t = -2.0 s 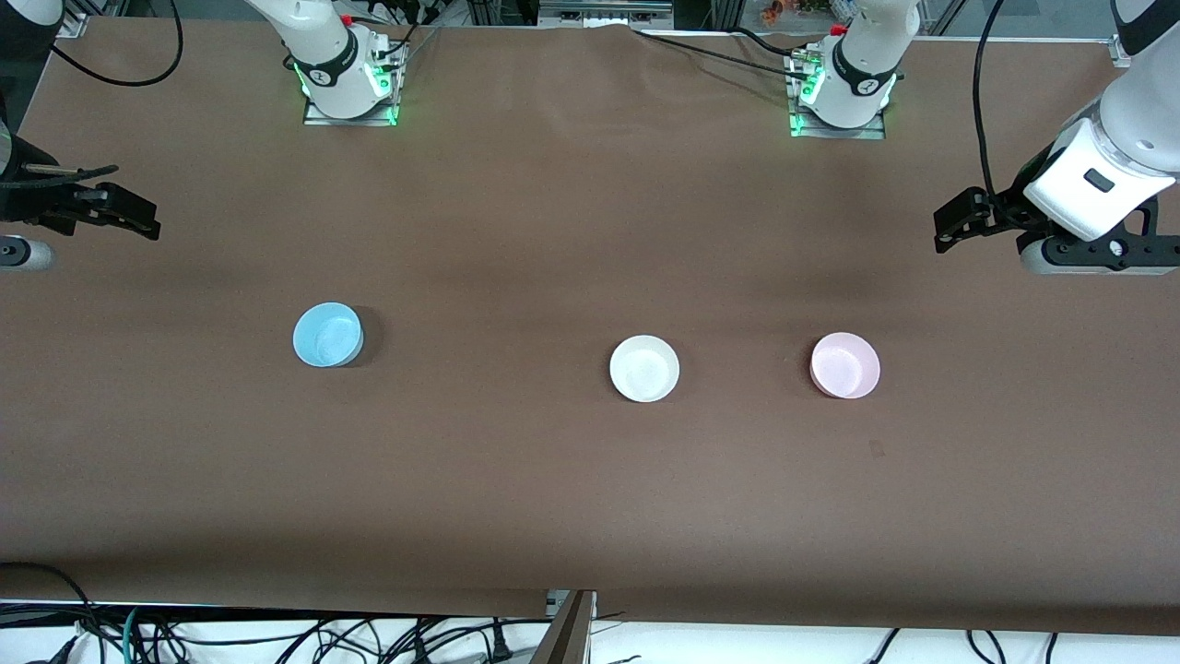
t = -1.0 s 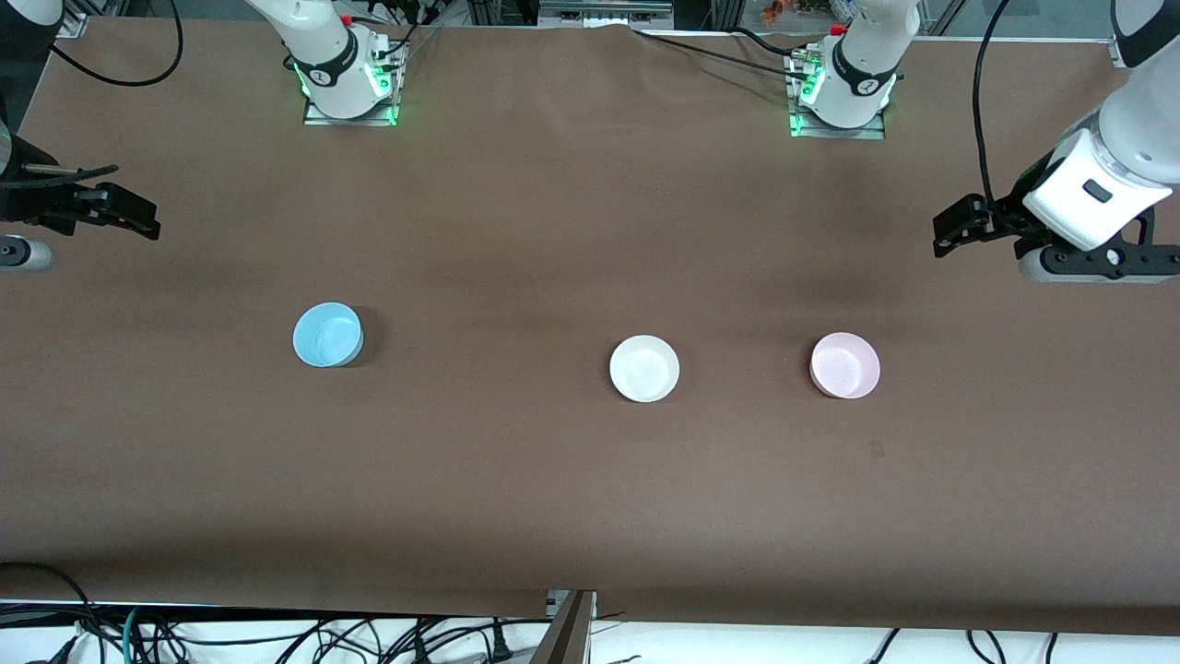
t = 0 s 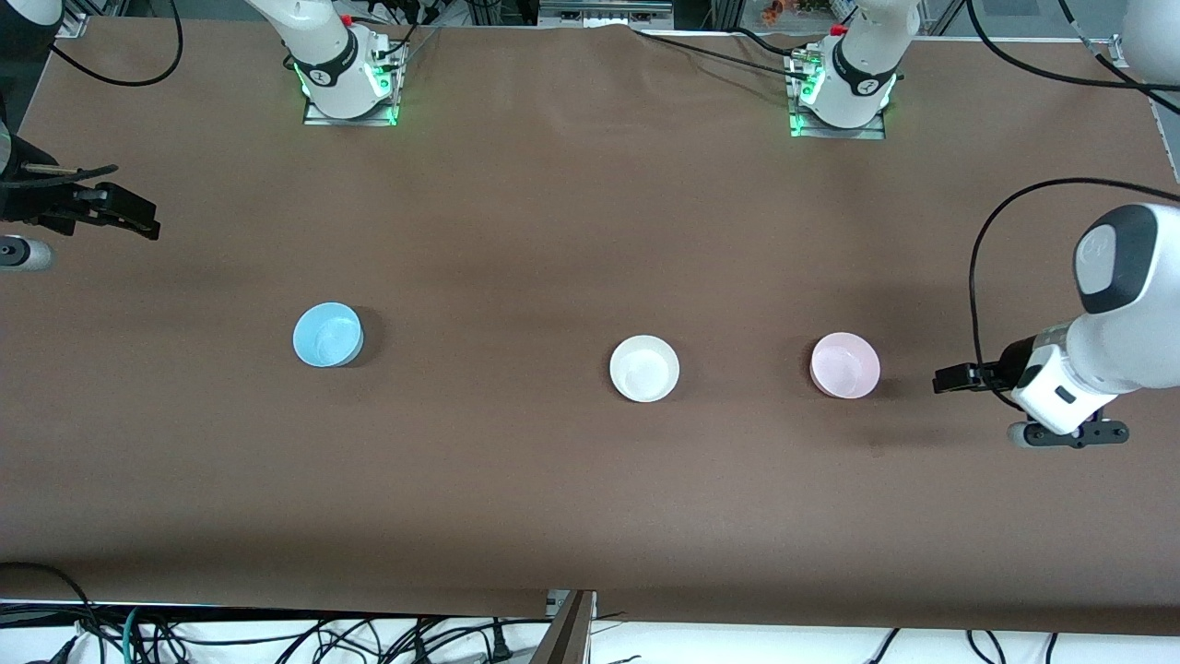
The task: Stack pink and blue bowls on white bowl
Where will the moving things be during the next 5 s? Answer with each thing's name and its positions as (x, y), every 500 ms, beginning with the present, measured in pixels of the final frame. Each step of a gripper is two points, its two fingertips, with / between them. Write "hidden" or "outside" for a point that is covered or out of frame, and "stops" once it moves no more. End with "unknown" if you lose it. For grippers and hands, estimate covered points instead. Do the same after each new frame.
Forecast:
robot's left gripper: (937, 386)/(994, 384) (907, 383)/(963, 382) (887, 370)/(939, 367) (869, 364)/(915, 360) (869, 361)/(912, 357) (862, 359)/(903, 356) (861, 358)/(900, 354) (857, 357)/(893, 354) (856, 358)/(889, 355) (864, 359)/(878, 358) (870, 362)/(872, 362)

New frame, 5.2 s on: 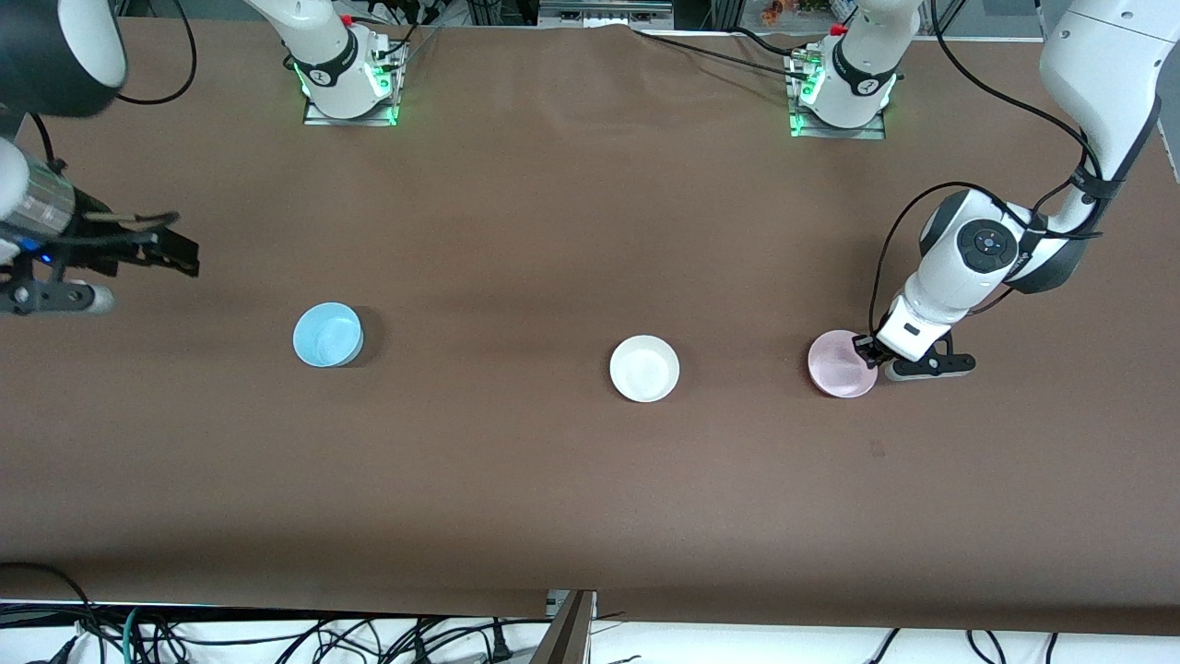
pink bowl: (843, 363) (798, 365) (732, 347) (677, 338) (654, 349) (646, 357) (643, 360) stops
blue bowl: (328, 334) (328, 334) (328, 334) (328, 334) (328, 334) (329, 336) (350, 338) (405, 333) (458, 333) (506, 343) (552, 357)
robot's left gripper: (869, 364)/(871, 364) (828, 363)/(829, 362) (746, 338)/(748, 337) (706, 326)/(707, 325) (673, 335)/(675, 335) (671, 344)/(672, 343) (667, 347)/(668, 346) (666, 351)/(667, 350) (662, 352)/(663, 351) (651, 363)/(673, 350) (661, 383)/(684, 368)
robot's right gripper: (117, 268)/(192, 269) (202, 330)/(267, 326) (235, 371)/(291, 368) (259, 351)/(307, 353) (275, 336)/(315, 337) (297, 335)/(301, 336) (300, 338)/(301, 338) (366, 330)/(367, 330) (426, 321)/(427, 322) (463, 325)/(464, 325) (535, 333)/(536, 334)

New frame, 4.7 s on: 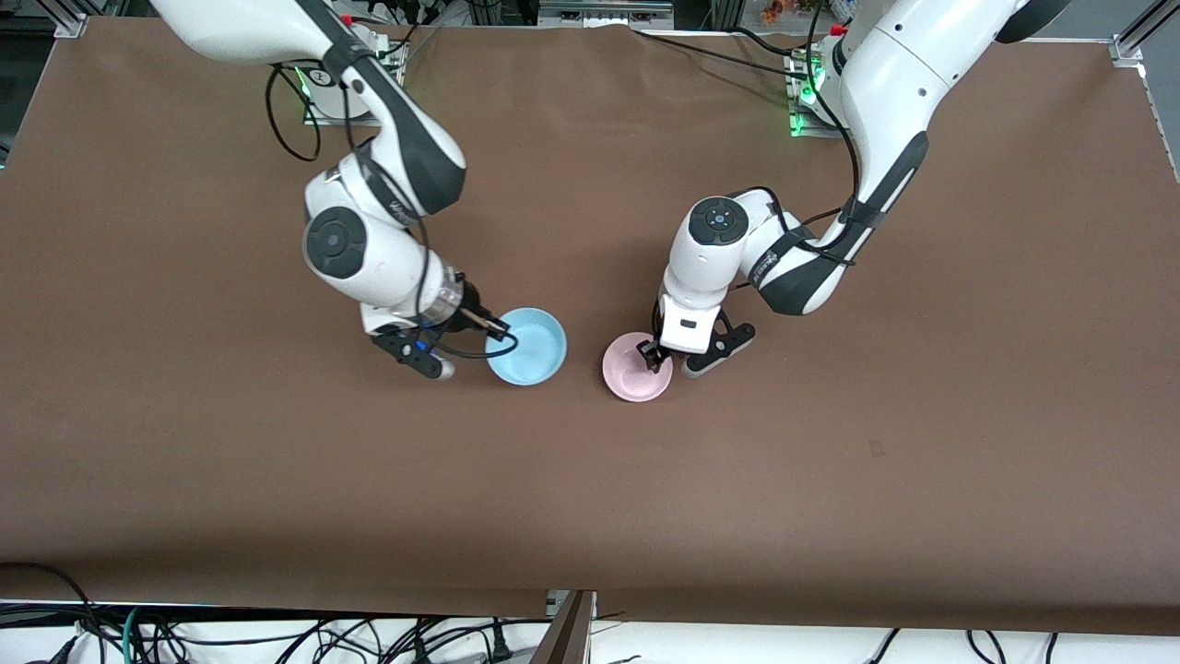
blue bowl: (525, 347) (570, 364) (622, 365) (631, 364) stops
robot's left gripper: (652, 369)/(675, 355) (672, 393)/(694, 376) (692, 402)/(715, 382) (749, 409)/(777, 388) (823, 406)/(856, 388) (858, 400)/(895, 386) (872, 399)/(909, 386) (878, 402)/(920, 386) (888, 394)/(934, 379) (924, 334)/(981, 318) (951, 249)/(1026, 238)
robot's right gripper: (495, 330)/(496, 330) (546, 344)/(547, 345) (595, 348)/(596, 349) (612, 343)/(613, 343) (610, 348)/(611, 348) (609, 347)/(610, 347) (608, 347)/(609, 348) (600, 345)/(616, 352) (526, 344)/(575, 358) (300, 296)/(364, 299) (133, 224)/(204, 232)

